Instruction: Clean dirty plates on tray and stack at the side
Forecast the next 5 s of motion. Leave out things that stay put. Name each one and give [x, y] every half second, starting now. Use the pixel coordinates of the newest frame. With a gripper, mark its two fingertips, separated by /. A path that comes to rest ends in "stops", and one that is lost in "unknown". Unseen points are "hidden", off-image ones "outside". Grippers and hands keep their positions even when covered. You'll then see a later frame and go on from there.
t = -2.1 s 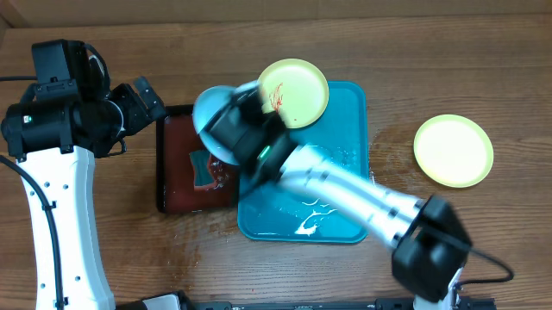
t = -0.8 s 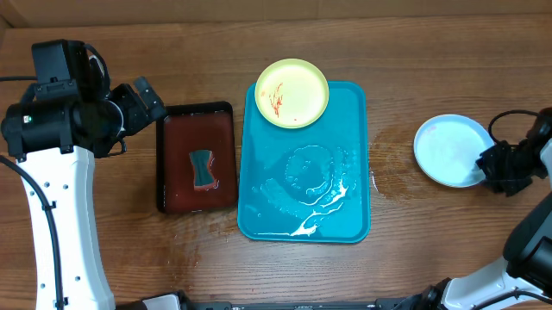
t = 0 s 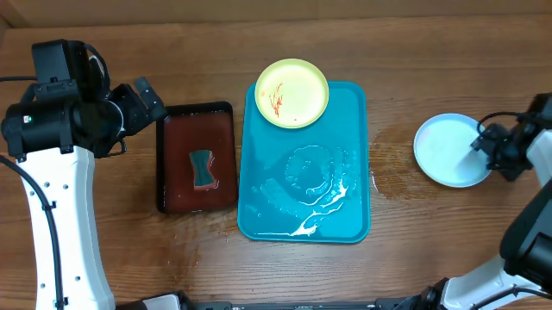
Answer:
light blue plate: [453, 150] [434, 143] [429, 141] stops
yellow plate: [292, 93] [292, 93] [292, 93] [292, 93] [302, 106] [307, 137] [298, 164] [292, 169] stops
robot's left gripper: [120, 132]/[160, 102] [120, 132]/[160, 102] [120, 132]/[160, 102] [120, 132]/[160, 102] [120, 132]/[160, 103] [120, 131]/[160, 102] [130, 139]/[169, 110] [180, 156]/[211, 147] [202, 176]/[202, 176] [196, 167]/[202, 165] [201, 166]/[201, 166]
robot's right gripper: [474, 150]/[494, 166] [441, 167]/[454, 176] [370, 107]/[399, 113] [325, 103]/[348, 105] [336, 112]/[336, 112] [357, 134]/[358, 134] [329, 170]/[334, 171] [329, 145]/[360, 148] [337, 152]/[356, 153] [357, 144]/[371, 147] [357, 144]/[370, 147]

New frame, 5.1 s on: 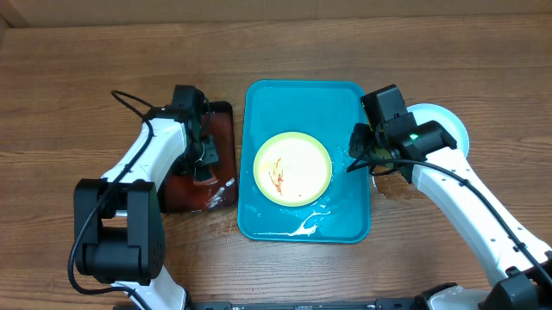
yellow plate: [292, 169] [292, 169] [294, 169] [296, 169] [297, 168] [297, 167] [301, 165] [306, 162] [311, 158] [315, 155] [315, 154]
green and orange sponge: [203, 167] [200, 147] [228, 126] [282, 143] [281, 160] [279, 156] [298, 175] [307, 169] [317, 164] [310, 158] [240, 151]
robot's left gripper: [200, 168]/[201, 168] [192, 143]/[193, 143] [220, 122]/[220, 122] [299, 141]/[299, 141] [277, 159]/[277, 159] [280, 153]/[280, 153] [296, 179]/[297, 179] [268, 173]/[269, 173] [286, 146]/[286, 146] [324, 163]/[324, 163] [235, 132]/[235, 132]
robot's right gripper: [356, 143]/[369, 146] [333, 156]/[351, 156] [331, 170]/[331, 170] [334, 169]/[334, 169] [334, 169]/[334, 169] [334, 169]/[334, 169] [339, 168]/[339, 168] [340, 168]/[340, 168] [345, 168]/[345, 168] [351, 167]/[351, 167] [351, 167]/[351, 167]

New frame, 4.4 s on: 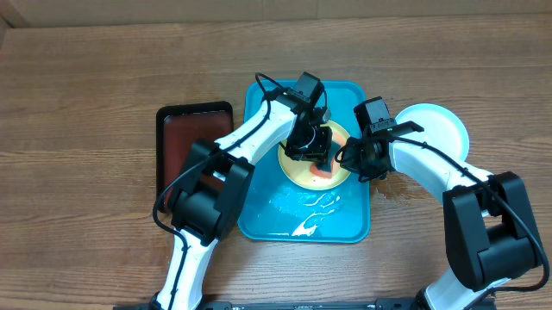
yellow plate: [315, 155] [315, 155] [315, 158] [288, 154] [231, 126] [208, 131] [208, 131] [209, 131] [213, 134] [241, 113] [304, 109]
green and orange sponge: [324, 159] [254, 152] [198, 153] [199, 171] stops
robot's left gripper: [326, 160]/[326, 160] [264, 139]/[264, 139] [195, 154]/[195, 154] [170, 154]/[188, 147] [120, 104]/[156, 83] [115, 105]/[158, 79] stops
robot's right gripper: [351, 167]/[351, 167] [351, 167]/[351, 167] [351, 168]/[351, 168] [335, 146]/[335, 146] [272, 121]/[272, 121] [254, 132]/[254, 132] [252, 135]/[252, 135] [253, 134]/[253, 134] [253, 134]/[253, 134] [278, 125]/[278, 125] [428, 98]/[428, 98]

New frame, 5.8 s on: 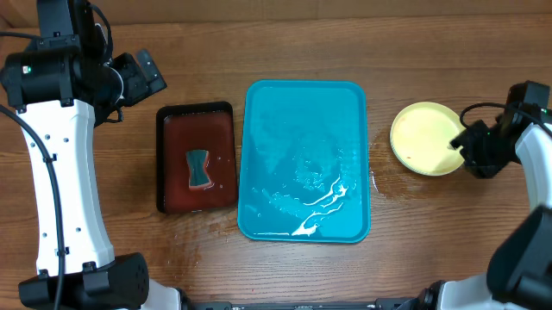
robot's left gripper: [115, 106]/[158, 80] [115, 106]/[158, 80] [115, 106]/[159, 80] [115, 106]/[158, 80] [115, 106]/[158, 80] [115, 106]/[158, 80] [116, 106]/[160, 80] [83, 119]/[142, 100] [117, 182]/[168, 172] [141, 184]/[186, 177] [148, 186]/[191, 179]
robot's right gripper: [446, 145]/[460, 162] [346, 146]/[381, 142] [381, 154]/[428, 137] [400, 180]/[446, 173] [395, 177]/[438, 171] stops

